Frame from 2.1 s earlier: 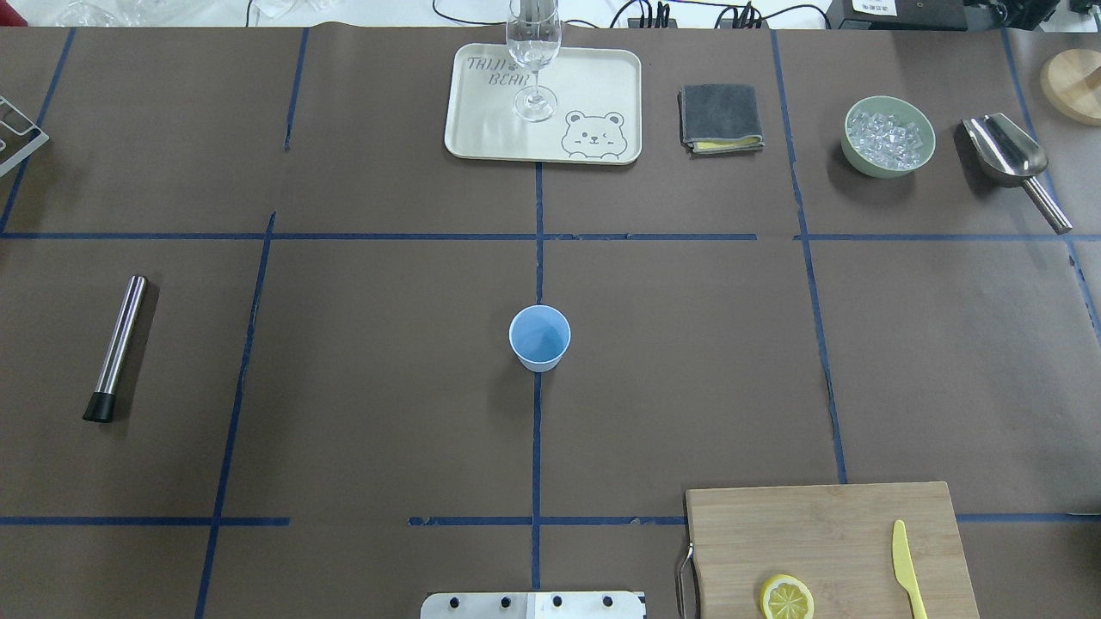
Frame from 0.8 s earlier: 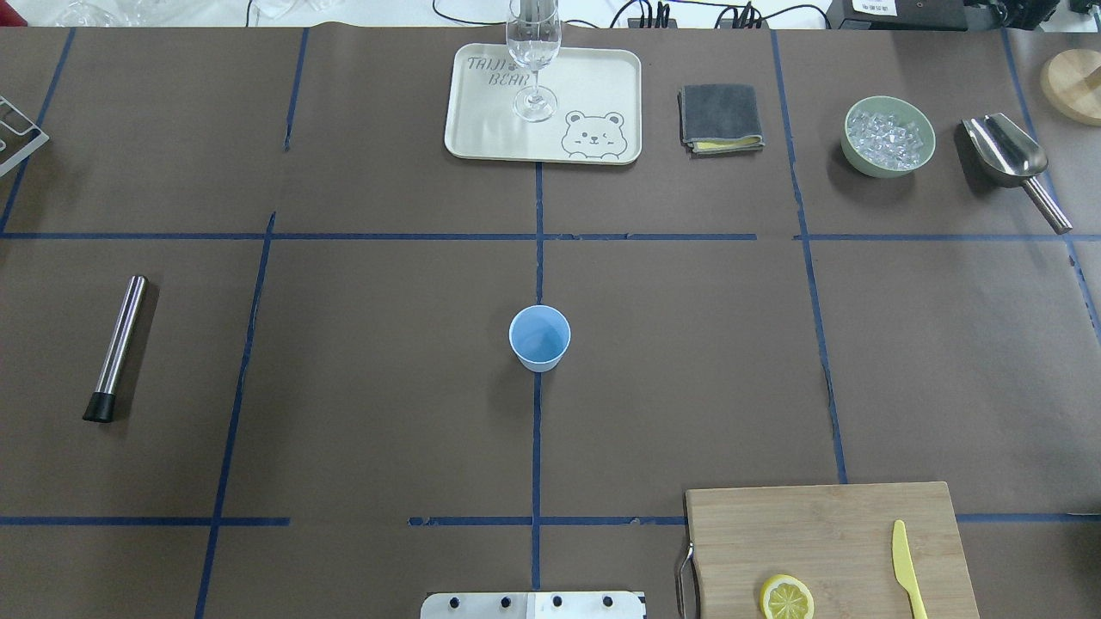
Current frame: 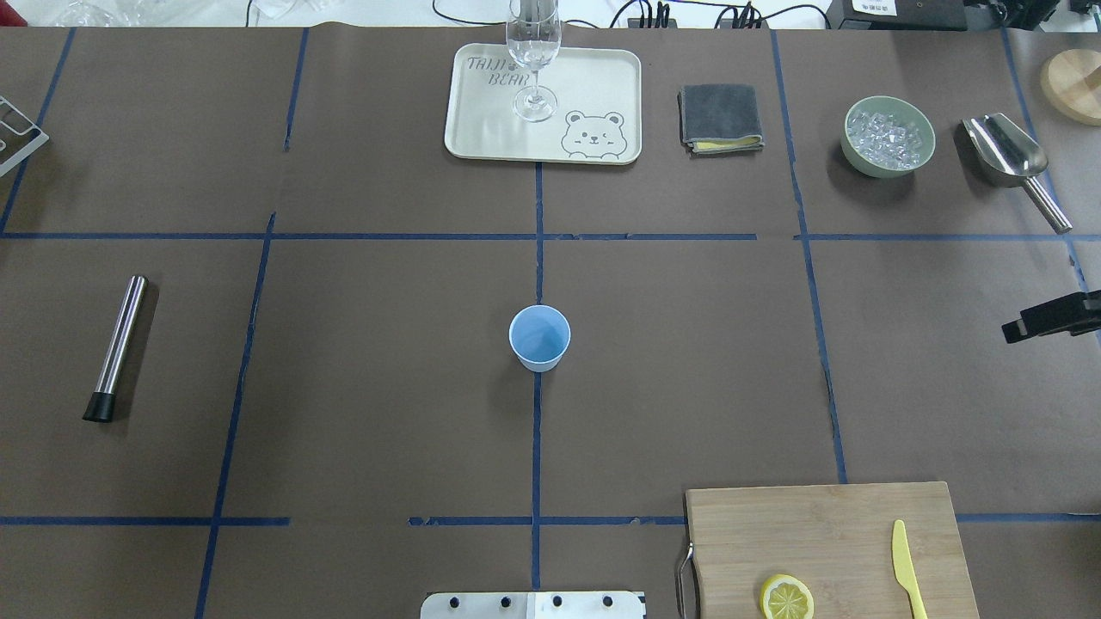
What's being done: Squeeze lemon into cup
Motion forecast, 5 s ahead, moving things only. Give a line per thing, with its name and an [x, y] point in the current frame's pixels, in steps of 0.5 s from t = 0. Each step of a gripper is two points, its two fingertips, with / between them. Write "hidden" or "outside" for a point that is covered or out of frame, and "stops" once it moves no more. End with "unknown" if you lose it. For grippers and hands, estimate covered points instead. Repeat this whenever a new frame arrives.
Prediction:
lemon slice: [788, 598] [788, 598] [788, 598] [788, 598] [788, 598] [788, 598] [787, 597] [784, 594] [781, 589] [782, 571] [772, 539]
robot's right gripper: [949, 364]/[1011, 358] [816, 482]/[885, 474] [770, 571]/[841, 558] [746, 596]/[817, 582] [749, 601]/[818, 587] [753, 607]/[819, 594] [757, 606]/[816, 594] [760, 603]/[807, 594] [769, 601]/[804, 594] [777, 575]/[802, 572] [762, 525]/[788, 524]

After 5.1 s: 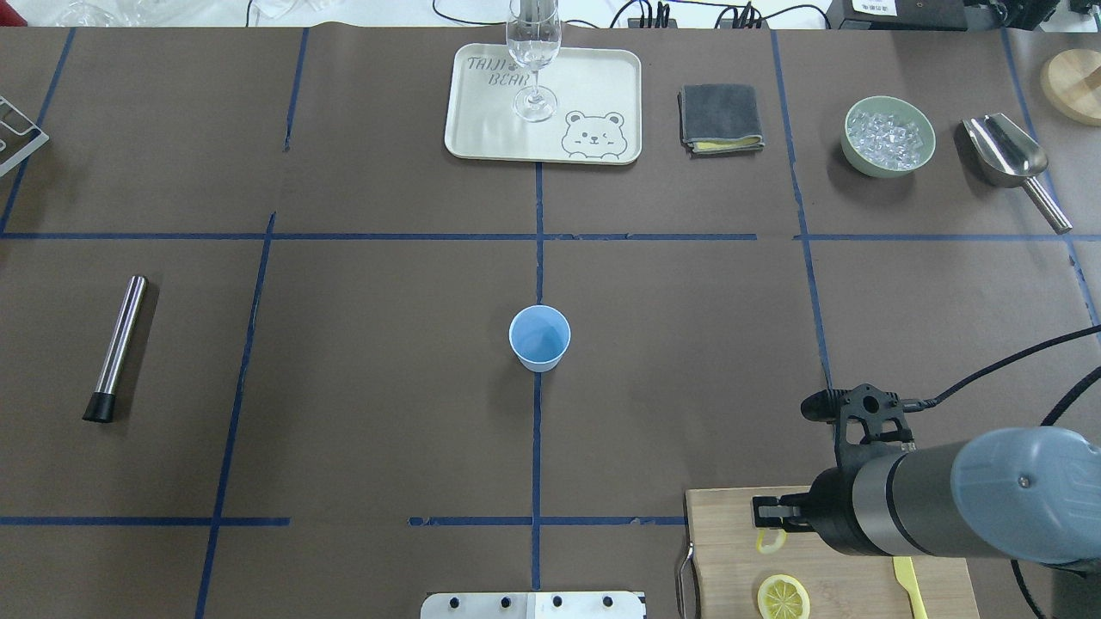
lemon slice: [771, 535] [668, 446] [591, 374] [549, 339] [543, 345] stops
robot's left gripper: outside outside outside outside outside outside outside outside outside/[46, 297] [56, 304]/[116, 306] [91, 323]/[146, 326]
robot's right gripper: [755, 517]/[781, 517] [662, 432]/[688, 435] [573, 339]/[599, 345] [535, 315]/[559, 323] [529, 319]/[562, 330] [517, 321]/[572, 338] [568, 319]/[636, 341] [637, 317]/[705, 339] [642, 319]/[710, 340] [657, 322]/[724, 343] [685, 325]/[752, 343]

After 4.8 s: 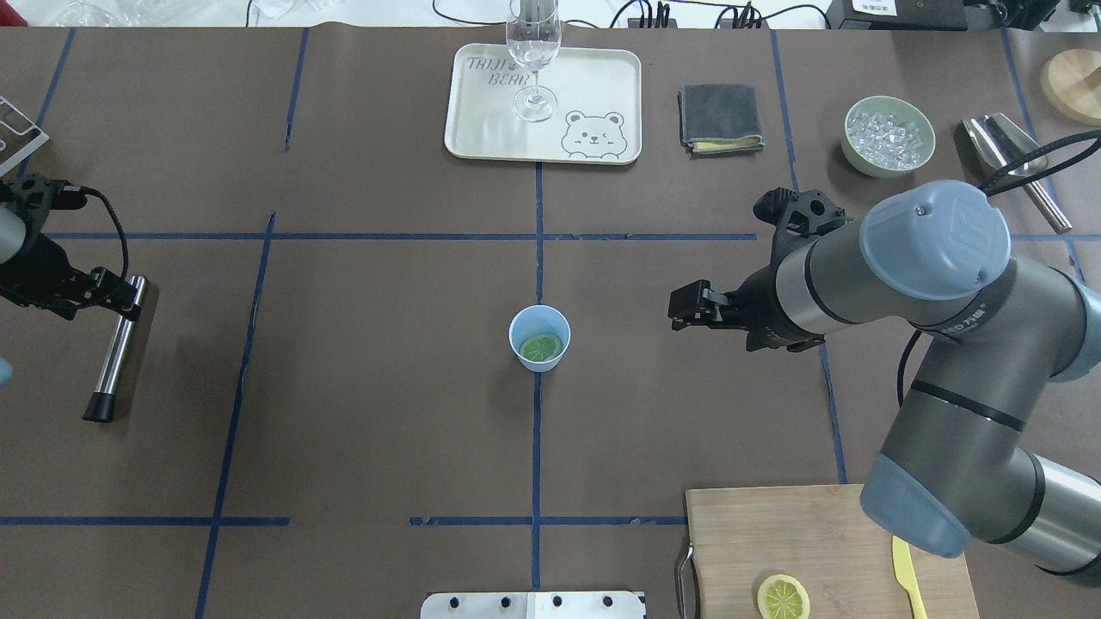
steel muddler with black tip: [117, 349] [117, 346] [117, 343] [145, 323] [259, 278] [391, 259] [470, 245] [501, 252] [522, 263] [534, 269] [536, 271]
robot's left gripper: [78, 315]/[136, 317] [104, 327]/[156, 331] [126, 325]/[144, 327] [142, 290]/[160, 294] [258, 255]/[276, 261] [392, 232]/[412, 239] [474, 220]/[495, 225] [528, 207]/[549, 217] [530, 237]/[551, 247] [528, 243]/[548, 253] [535, 247]/[555, 257]
robot's right gripper: [678, 324]/[745, 342] [685, 326]/[753, 343] [686, 326]/[753, 344] [689, 327]/[757, 345] [707, 330]/[776, 348] [729, 318]/[798, 339] [782, 296]/[851, 317] [828, 288]/[898, 310] [866, 289]/[937, 309] [898, 294]/[968, 313] [901, 297]/[971, 316]

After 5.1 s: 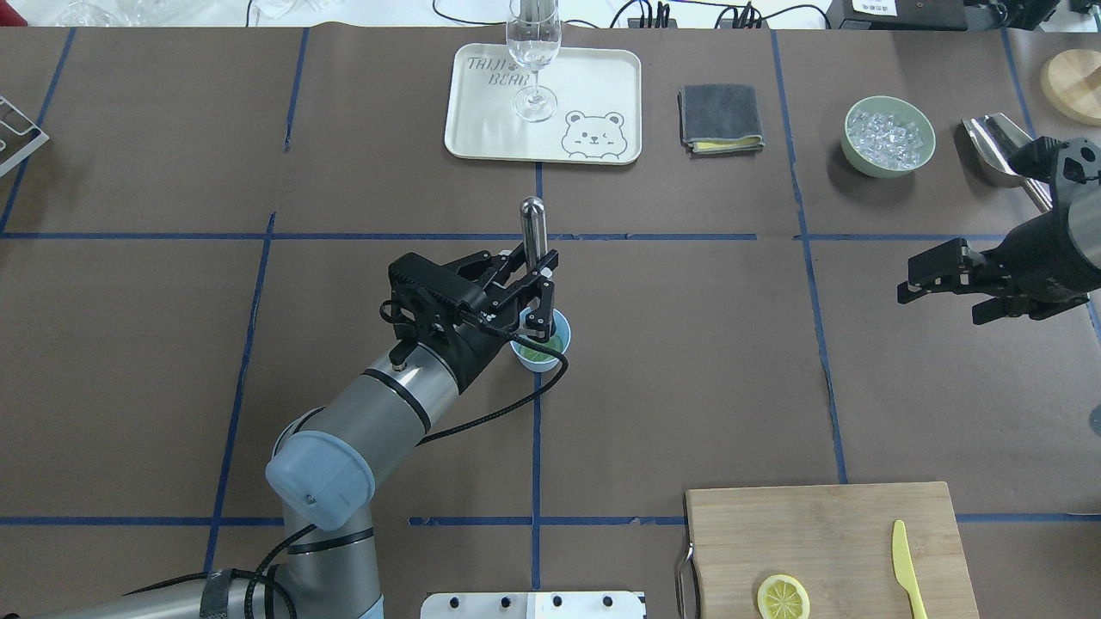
steel muddler with black tip: [537, 272] [537, 289] [539, 297] [547, 293] [560, 277] [545, 269] [479, 283] [371, 290] [248, 297] [160, 338] [131, 355]
robot's left gripper: [535, 248]/[555, 258] [533, 266]/[553, 276] [535, 278]/[554, 287] [548, 271]/[567, 282] [563, 246]/[585, 259] [548, 234]/[571, 247] [494, 266]/[513, 281] [383, 271]/[401, 282] [249, 275]/[268, 279] [153, 318]/[173, 320] [134, 335]/[154, 336]
robot's right gripper: [901, 297]/[971, 316] [901, 299]/[971, 317] [900, 299]/[970, 318] [899, 300]/[969, 319] [898, 301]/[968, 320] [901, 303]/[971, 322] [907, 307]/[977, 326] [911, 307]/[982, 326] [958, 301]/[1029, 317] [981, 303]/[1053, 316] [986, 305]/[1057, 318]

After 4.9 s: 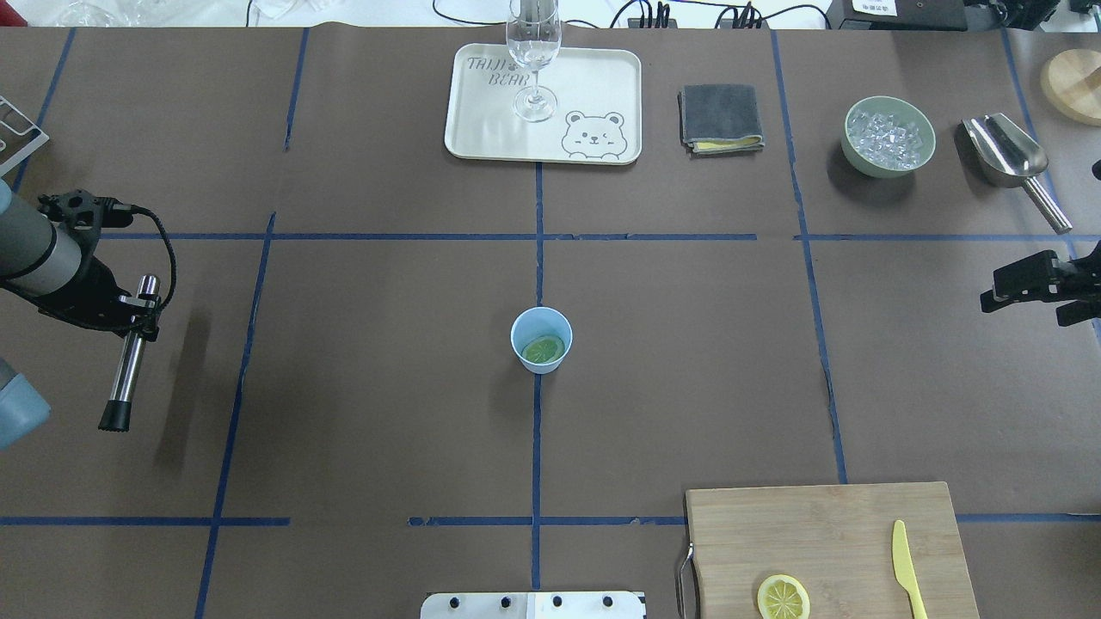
robot's left gripper: [135, 334]/[155, 335] [135, 337]/[154, 338] [140, 335]/[160, 336] [140, 334]/[163, 336] [108, 306]/[171, 313] outside/[16, 241] outside outside outside outside outside
robot's right gripper: [986, 305]/[1057, 318] [986, 306]/[1057, 318] [985, 305]/[1057, 317] [985, 305]/[1056, 317] [995, 298]/[1065, 310] [1065, 279]/outside outside outside stops

